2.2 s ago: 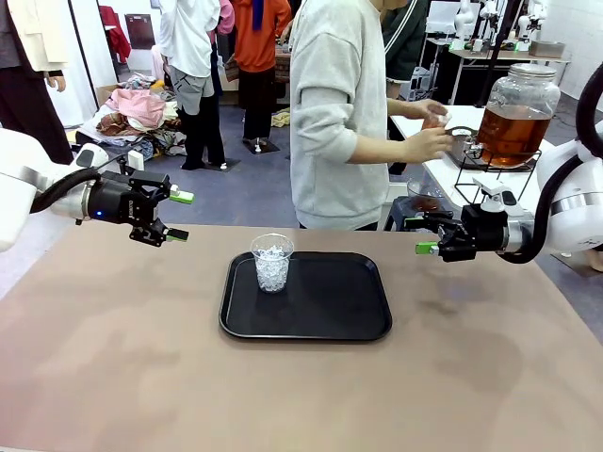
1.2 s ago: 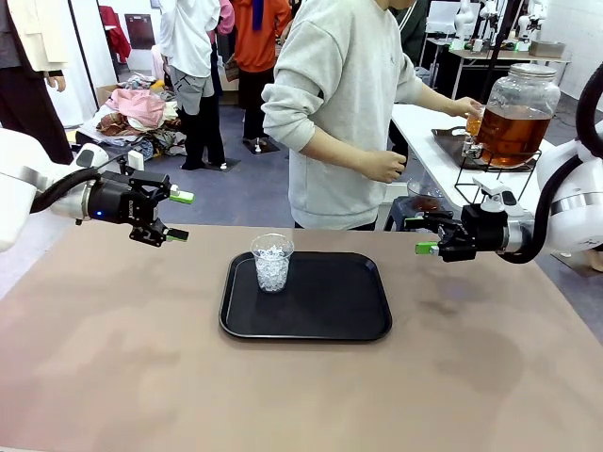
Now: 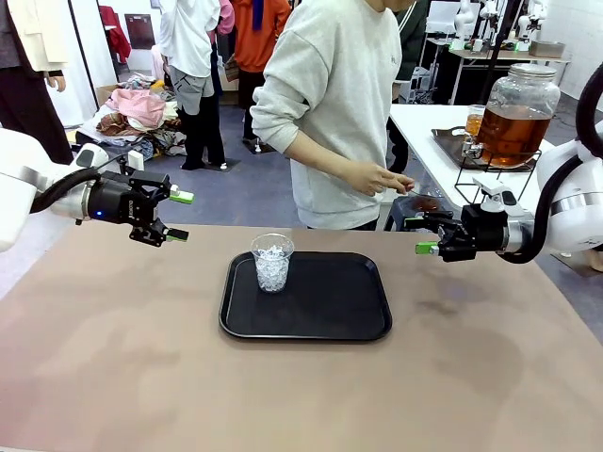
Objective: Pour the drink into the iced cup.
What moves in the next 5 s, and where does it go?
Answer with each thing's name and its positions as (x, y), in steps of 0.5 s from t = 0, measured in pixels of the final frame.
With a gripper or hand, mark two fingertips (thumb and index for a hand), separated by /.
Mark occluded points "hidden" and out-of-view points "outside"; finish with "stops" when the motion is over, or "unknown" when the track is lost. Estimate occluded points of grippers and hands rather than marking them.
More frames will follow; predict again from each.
hand on the left: (398, 178)/(406, 191) (301, 221)/(296, 232) (248, 220)/(244, 229) (239, 221)/(236, 230) (237, 222)/(234, 231) stops
hand on the right: (403, 184)/(414, 183) (383, 209)/(391, 210) (332, 191)/(319, 194) (300, 211)/(282, 228) (293, 216)/(274, 237) stops
robot's left gripper: (193, 201)/(188, 235) (193, 201)/(188, 235) (193, 201)/(188, 235) (193, 201)/(188, 235) (193, 201)/(188, 235) (193, 201)/(188, 235) (193, 212)/(190, 229) (190, 222)/(190, 230) (191, 223)/(192, 228) (209, 245)/(214, 226) (220, 252)/(222, 231)

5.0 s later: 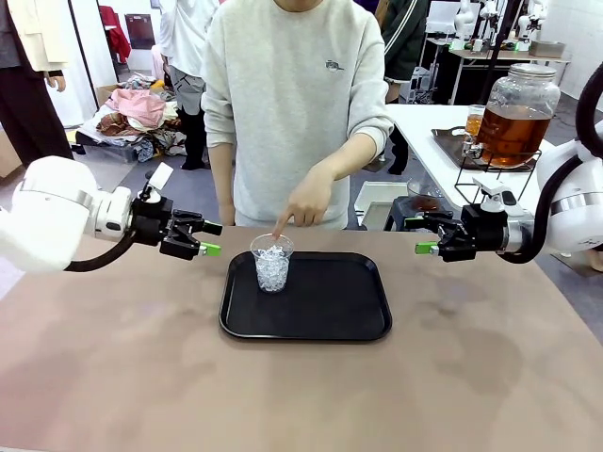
hand on the right: (290, 217)/(274, 238) (292, 216)/(276, 238) (293, 216)/(277, 238) (293, 216)/(276, 237) (293, 216)/(276, 237) (336, 202)/(338, 208) (356, 228)/(362, 231) (350, 229)/(356, 237) stops
robot's left gripper: (220, 252)/(222, 231) (219, 253)/(222, 231) (224, 262)/(226, 236) (231, 273)/(233, 247) (236, 274)/(238, 249) (243, 273)/(246, 247) (249, 272)/(252, 247) (256, 275)/(259, 249) (262, 277)/(266, 251) (267, 278)/(272, 253) (274, 278)/(278, 254)

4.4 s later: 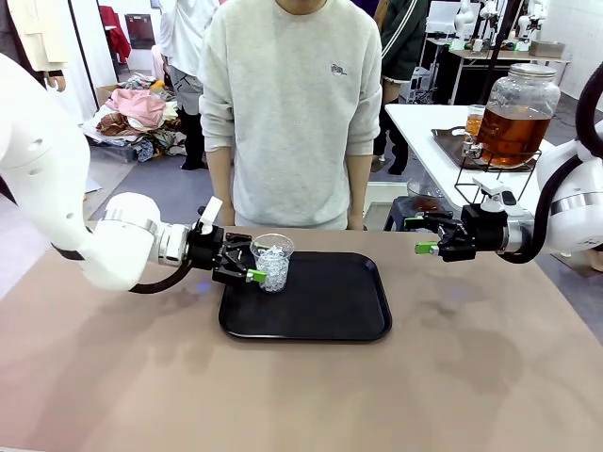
clear plastic cup with ice: (272, 264) (272, 264) (273, 263) (275, 263) (277, 263) (288, 219) (291, 195) stops
hand on the left: (235, 227)/(233, 236) (236, 227)/(234, 236) (236, 227)/(234, 236) (236, 227)/(234, 236) (236, 227)/(234, 236) (238, 226)/(234, 236) (248, 225)/(242, 233) (264, 221)/(258, 228) (291, 165)/(298, 166) (306, 139)/(312, 139) (308, 158)/(297, 163)
robot's left gripper: (266, 278)/(270, 253) (273, 278)/(277, 254) (277, 279)/(281, 255) (281, 278)/(285, 258) (286, 273)/(288, 258) (297, 229)/(296, 216) (302, 192)/(300, 182) stops

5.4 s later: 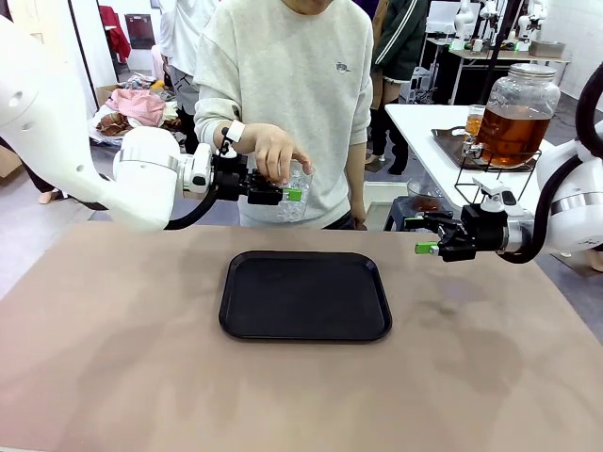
clear plastic cup with ice: (290, 192) (292, 192) (292, 192) (292, 192) (291, 191) (289, 190) (289, 190) (290, 191) (319, 191) (373, 177) (418, 170)
hand on the left: (309, 172)/(285, 182) (309, 172)/(288, 183) (308, 171)/(288, 183) (309, 171)/(288, 182) (308, 171)/(286, 181) (307, 170)/(284, 180) (307, 170)/(283, 180) (309, 172)/(285, 183) (332, 172)/(325, 186) (386, 161)/(390, 168) (440, 137)/(449, 140)
hand on the right: (356, 225)/(363, 229) (360, 227)/(365, 232) (367, 230)/(373, 237) (372, 230)/(379, 237) (373, 230)/(381, 237) (375, 230)/(382, 237) (376, 230)/(383, 237) (373, 229)/(381, 236) (367, 220)/(374, 225) (371, 181)/(380, 183) (405, 167)/(415, 162)
robot's left gripper: (302, 197)/(300, 187) (302, 196)/(300, 186) (302, 196)/(300, 186) (301, 196)/(300, 186) (286, 200)/(284, 185) (250, 215)/(251, 198) (211, 242)/(216, 217) (205, 261)/(211, 232) stops

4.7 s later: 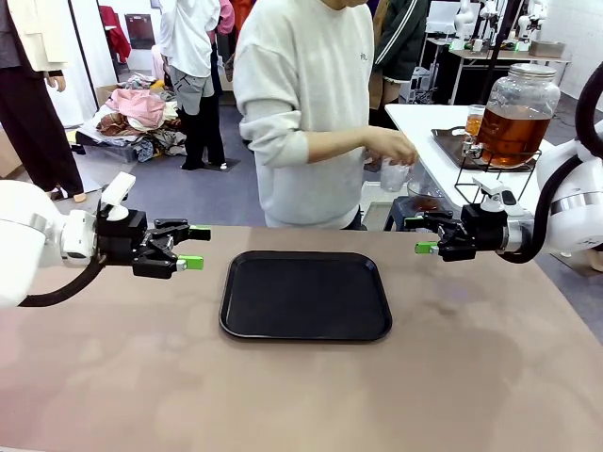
clear plastic cup with ice: (396, 169) (433, 171) (454, 174) (457, 173) (456, 174) (456, 174) (456, 174) (455, 174) (455, 174) (455, 174) (449, 175)
hand on the left: (409, 155)/(416, 158) (462, 125)/(472, 128) (474, 122)/(484, 124) (477, 123)/(487, 127) (478, 124)/(487, 128) (478, 124)/(487, 128) (478, 124)/(486, 129) (478, 124)/(486, 129) (478, 124)/(486, 129) (472, 121)/(481, 125) (473, 117)/(483, 120)
hand on the right: (374, 164)/(384, 164) (425, 169)/(436, 161) (446, 173)/(456, 163) (449, 173)/(458, 164) (448, 172)/(458, 164) (447, 172)/(457, 164) (446, 172)/(457, 164) (445, 171)/(456, 164) (445, 171)/(456, 164) (445, 170)/(456, 164) (439, 170)/(451, 162)

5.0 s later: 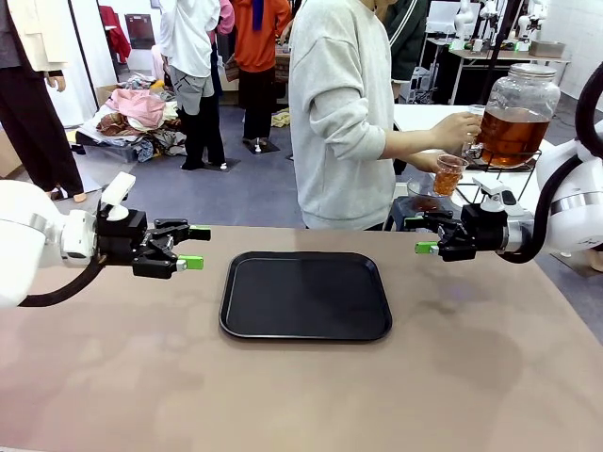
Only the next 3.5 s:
clear plastic cup with ice: (449, 175) (440, 157) (435, 147) hidden hidden hidden hidden hidden
hand on the left: (473, 117)/(483, 120) (449, 136)/(457, 142) (425, 158)/(431, 167) (402, 187)/(406, 194) (383, 209)/(385, 215) (383, 204)/(386, 209) (388, 202)/(393, 208) (377, 221)/(376, 230)
hand on the right: (439, 170)/(451, 162) (433, 153)/(445, 146) (437, 143)/(448, 136) (456, 142)/(466, 135) (467, 137)/(478, 135) (452, 122)/(465, 135) outside outside

